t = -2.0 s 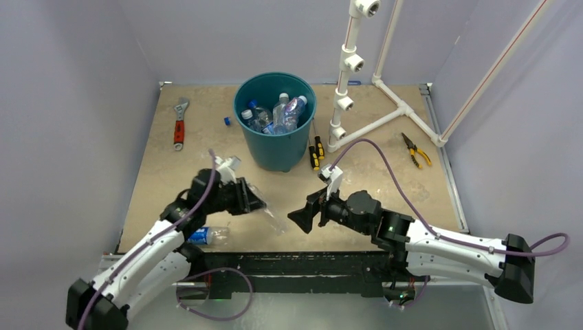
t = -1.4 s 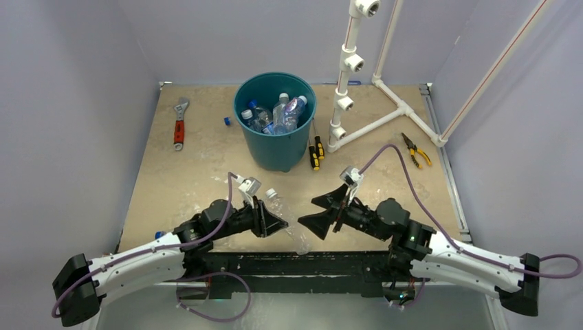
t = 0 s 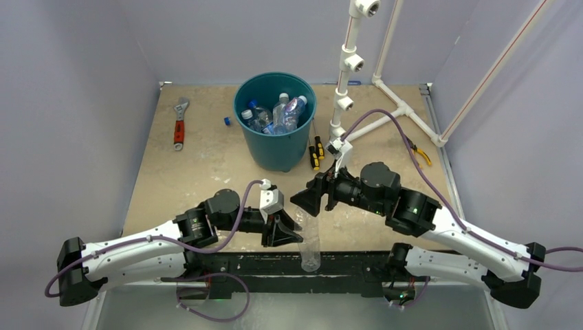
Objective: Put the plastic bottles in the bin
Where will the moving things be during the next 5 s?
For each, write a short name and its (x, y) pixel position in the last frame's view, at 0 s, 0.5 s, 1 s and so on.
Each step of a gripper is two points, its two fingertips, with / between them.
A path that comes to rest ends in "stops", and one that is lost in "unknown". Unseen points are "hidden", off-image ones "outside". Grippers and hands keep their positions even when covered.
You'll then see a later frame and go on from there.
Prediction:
clear unlabeled plastic bottle: (309, 235) (306, 234) (305, 230) (309, 208) (305, 201) (300, 199) (297, 198) (296, 200) (297, 203) (298, 206) (302, 183)
robot's left gripper: (302, 231)/(303, 238) (300, 230)/(301, 238) (298, 226)/(300, 233) (284, 193)/(296, 218) (298, 194)/(308, 222) (305, 205)/(307, 209) (300, 203)/(302, 209) (300, 205)/(302, 212) (301, 214)/(302, 221) (301, 215)/(302, 223) (298, 182)/(302, 188)
robot's right gripper: (291, 197)/(306, 183) (292, 193)/(302, 186) (291, 194)/(294, 191) (309, 176)/(313, 170) (302, 169)/(307, 163) (300, 168)/(304, 162) (301, 176)/(311, 159) (290, 178)/(300, 166) (300, 179)/(304, 165) (296, 181)/(298, 173) (300, 143)/(306, 141)

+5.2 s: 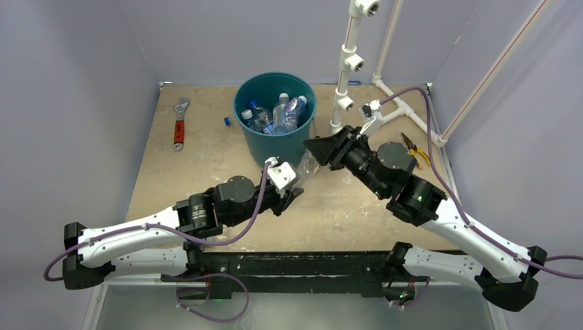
clear unlabeled plastic bottle: (304, 170) (301, 191) (305, 208) (307, 202) (305, 177) (301, 166) (302, 167) (305, 168) (307, 157) (309, 125) (277, 106)
robot's left gripper: (297, 181)/(302, 187) (300, 195)/(303, 203) (311, 217)/(311, 226) (311, 216)/(311, 225) (307, 175)/(312, 181) (294, 170)/(300, 176) (300, 174)/(306, 180) (301, 174)/(306, 181) (294, 169)/(307, 184) (208, 149)/(239, 158) (208, 155)/(239, 160)
robot's right gripper: (304, 142)/(311, 141) (313, 169)/(323, 149) (313, 188)/(314, 162) (313, 185)/(313, 174) (308, 135)/(314, 132) (303, 146)/(320, 140) (297, 146)/(314, 139) (302, 137)/(314, 132) (303, 140)/(312, 136) (326, 94)/(336, 89) (273, 79)/(285, 73)

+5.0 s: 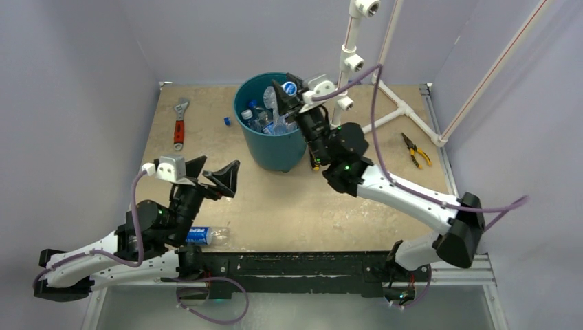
clear unlabeled plastic bottle: (278, 106) (267, 107) (266, 107) (269, 112) (271, 118) stops
robot's left gripper: (207, 154)/(239, 160) (197, 158)/(228, 158) (187, 163)/(218, 158) (191, 164)/(222, 158) (202, 163)/(236, 159) (197, 153)/(231, 147) (173, 80)/(206, 66) (166, 111)/(168, 87) (200, 123)/(201, 101) (226, 131)/(228, 110) (229, 125)/(228, 107)
robot's right gripper: (275, 78)/(287, 72) (258, 79)/(268, 74) (259, 80)/(269, 76) (259, 95)/(278, 87) (274, 87)/(303, 76) (320, 132)/(345, 116) (336, 160)/(358, 147) (336, 178)/(355, 170) (326, 184)/(345, 179) stops

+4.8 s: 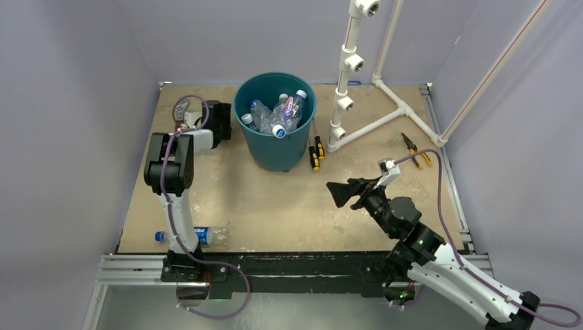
large Pepsi bottle: hidden hidden (226, 112) (198, 81) (209, 68) (248, 118) (270, 148) (280, 151) (286, 143) (293, 134) (298, 125)
robot's left gripper: (229, 127)/(229, 106) (229, 122)/(229, 114) (215, 126)/(214, 119) (152, 84)/(152, 76) (142, 40)/(144, 36) (214, 75)/(215, 80) (257, 100)/(256, 107) (271, 102)/(271, 109) (269, 95)/(272, 116) (271, 110)/(270, 139) (293, 136)/(292, 166)
robot's right gripper: (328, 183)/(347, 179) (327, 183)/(347, 180) (330, 181)/(350, 178) (335, 177)/(355, 172) (327, 178)/(346, 163) (325, 168)/(338, 139) (286, 160)/(298, 134) (278, 158)/(288, 133) (277, 155)/(281, 142) (296, 142)/(300, 127) (291, 133)/(292, 119)

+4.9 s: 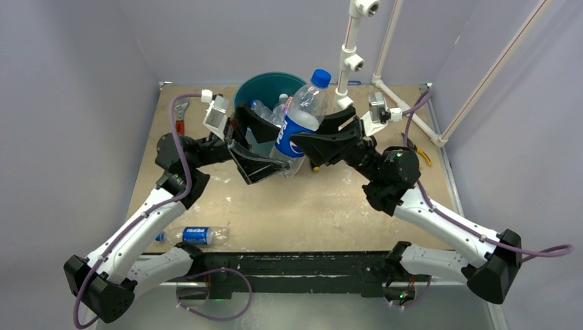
large Pepsi bottle: (299, 126) (296, 125) (293, 129) (290, 133) (285, 132) (282, 130) (280, 129) (279, 130) (278, 101) (270, 74) (269, 90)
robot's left gripper: (290, 133)/(288, 163) (298, 145)/(299, 157) (290, 149)/(292, 162) (284, 152)/(288, 165) (279, 148)/(283, 163) (276, 145)/(281, 160) (275, 145)/(280, 160) (273, 147)/(278, 162) (221, 114)/(249, 137) (185, 125)/(216, 131) (188, 135)/(218, 137)
robot's right gripper: (292, 133)/(293, 119) (288, 134)/(295, 106) (306, 99)/(324, 71) (297, 95)/(308, 80) (296, 92)/(301, 83) (288, 90)/(293, 80) (286, 97)/(294, 79) (288, 88)/(290, 83) (304, 69)/(309, 63) (281, 46)/(290, 41) (269, 70)/(278, 66)

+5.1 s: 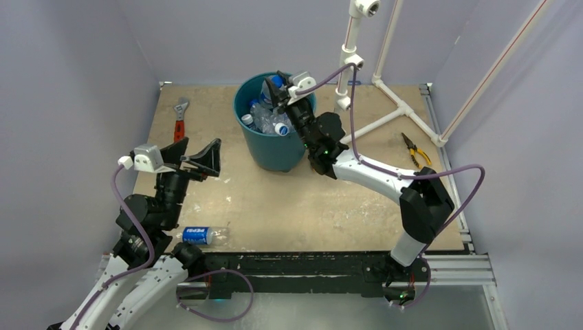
large Pepsi bottle: (270, 93) (271, 94) (277, 102) stops
robot's left gripper: (189, 135)/(219, 138) (191, 139)/(222, 141) (194, 140)/(223, 142) (196, 141)/(225, 141) (190, 173)/(215, 155) (188, 200)/(207, 177) (176, 192)/(193, 167) (166, 194)/(184, 169) stops
robot's right gripper: (267, 76)/(276, 72) (265, 86)/(274, 81) (270, 95)/(291, 86) (281, 93)/(303, 83) (299, 153)/(315, 134) (272, 232)/(278, 214) (235, 246)/(243, 218) (212, 240)/(219, 213) (213, 248)/(217, 222) (214, 245)/(216, 226) (224, 238)/(228, 220)

